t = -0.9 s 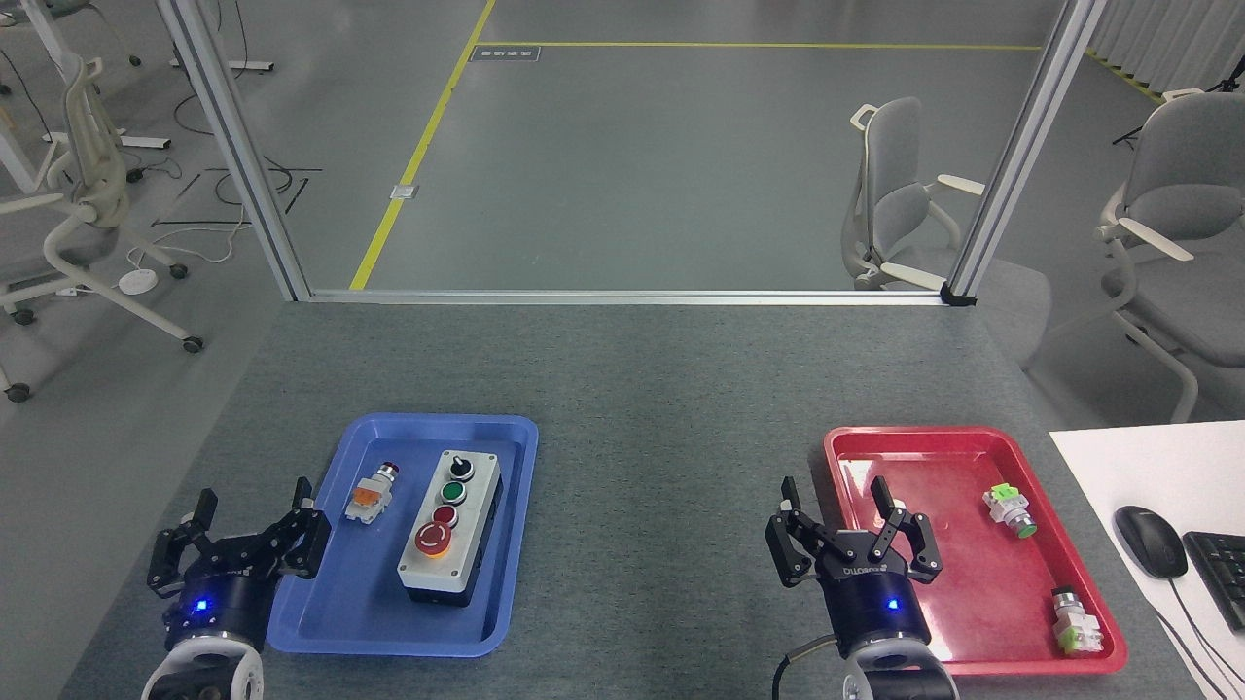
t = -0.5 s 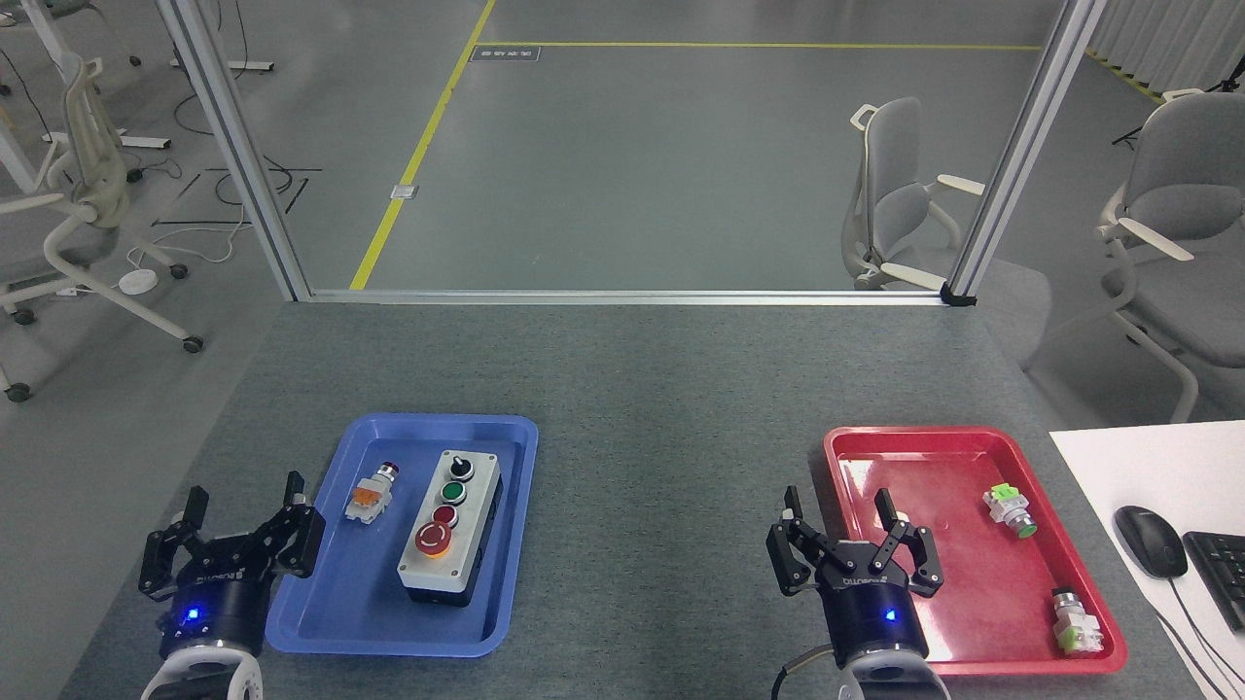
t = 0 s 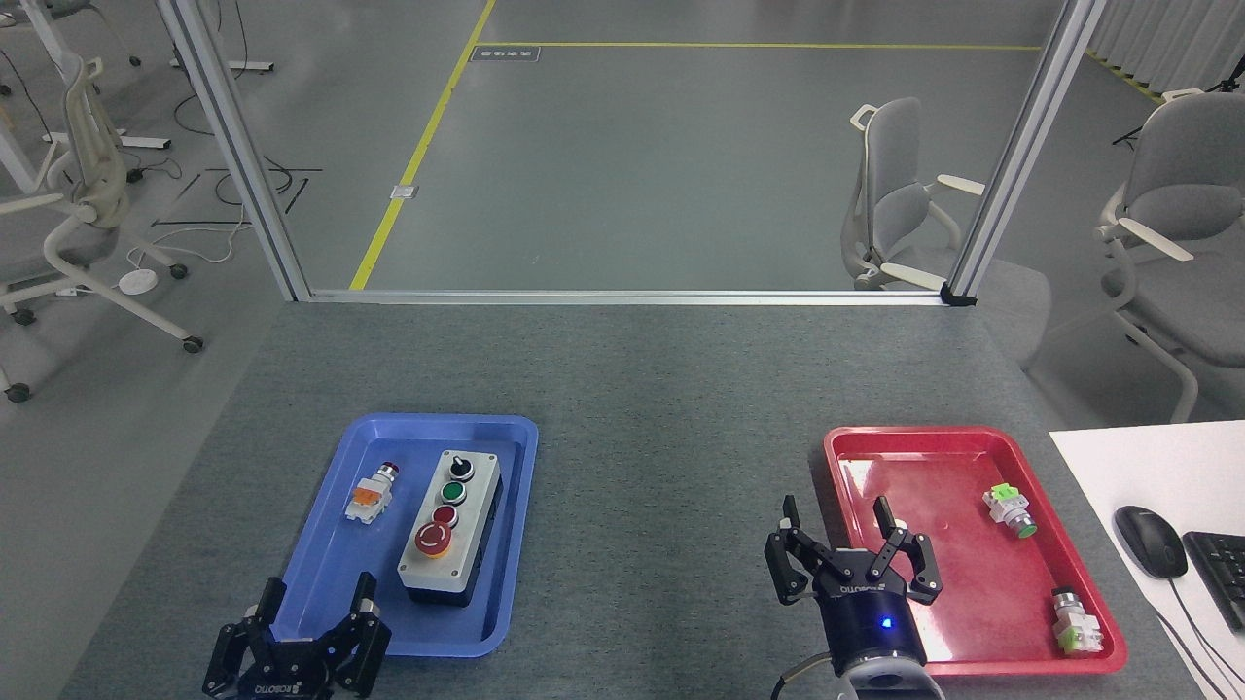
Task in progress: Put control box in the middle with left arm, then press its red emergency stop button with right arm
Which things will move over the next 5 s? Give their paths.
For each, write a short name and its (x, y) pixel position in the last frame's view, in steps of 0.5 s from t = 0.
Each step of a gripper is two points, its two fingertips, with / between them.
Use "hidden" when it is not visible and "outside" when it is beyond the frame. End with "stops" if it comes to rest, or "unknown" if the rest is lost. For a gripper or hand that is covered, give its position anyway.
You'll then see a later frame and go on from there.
grey control box with buttons: (451, 525) (451, 525) (451, 525) (449, 522) (442, 510) (427, 464) (558, 443) (687, 490) (719, 527) (720, 535) (713, 545)
robot's left gripper: (280, 580)/(362, 573) (377, 572)/(452, 564) (380, 566)/(453, 557) (385, 553)/(457, 545) (406, 534)/(451, 529) (420, 484)/(420, 484) (546, 461)/(546, 461) (688, 492)/(688, 492) (706, 541)/(706, 541) (674, 529)/(727, 566) (665, 531)/(726, 573)

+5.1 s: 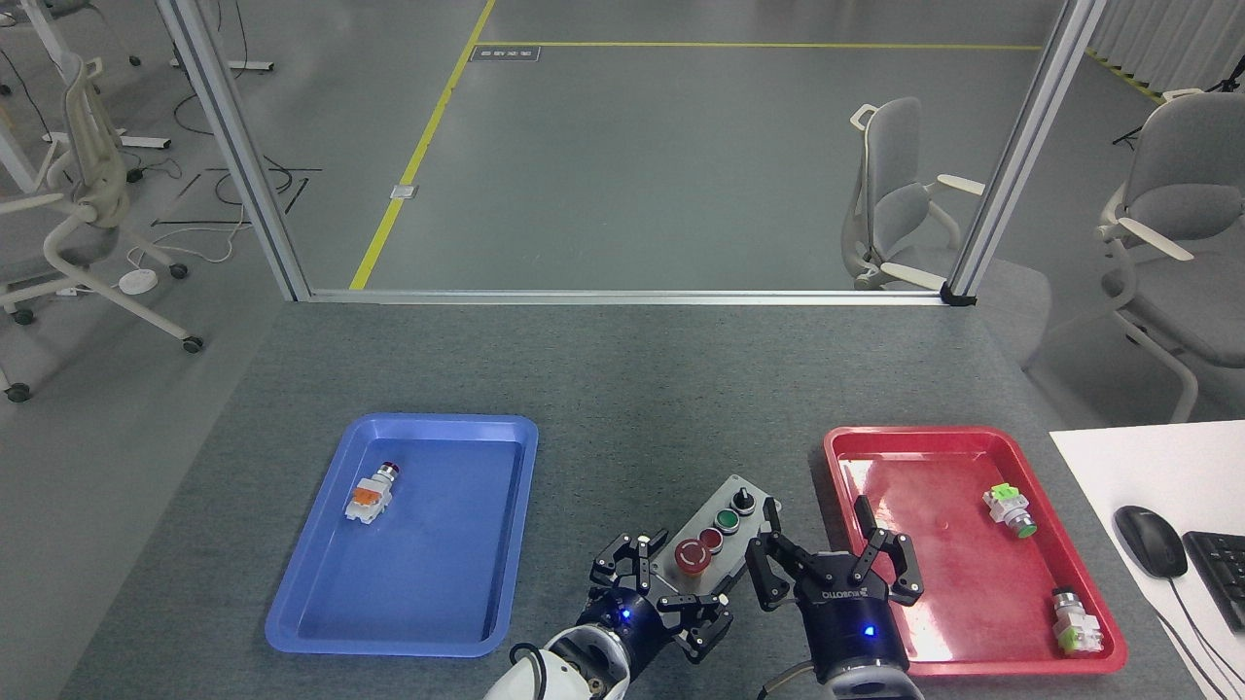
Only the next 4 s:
robot's left gripper: (664, 532)/(726, 574) (626, 551)/(687, 595) (463, 499)/(529, 532) (232, 431)/(315, 429) (227, 443)/(305, 422) (225, 439)/(305, 419) (230, 450)/(309, 430) (292, 485)/(367, 468) (297, 487)/(371, 470)
robot's right gripper: (851, 500)/(769, 504) (840, 502)/(758, 506) (825, 503)/(744, 506) (775, 504)/(732, 508) (707, 521)/(707, 521) (686, 528)/(686, 528) (679, 548)/(679, 548) (693, 499)/(689, 500) (837, 497)/(758, 493)

